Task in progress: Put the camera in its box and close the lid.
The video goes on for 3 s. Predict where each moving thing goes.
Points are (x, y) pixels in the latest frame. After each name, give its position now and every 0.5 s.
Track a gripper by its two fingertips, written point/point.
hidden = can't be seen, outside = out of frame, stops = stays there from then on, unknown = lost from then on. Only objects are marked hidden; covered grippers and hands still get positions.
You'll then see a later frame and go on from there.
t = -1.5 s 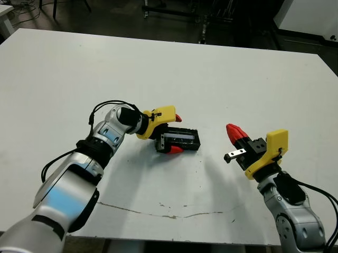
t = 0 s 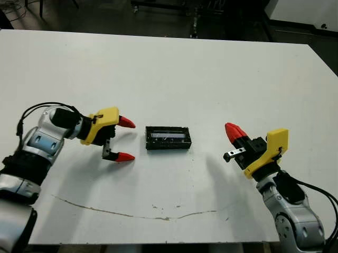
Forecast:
left gripper: (135, 126)/(134, 158) (134, 101)/(141, 125) (133, 76)/(148, 92) (168, 96)/(173, 102) (171, 128)/(172, 130) (170, 131)/(171, 133) (160, 119)/(161, 120)

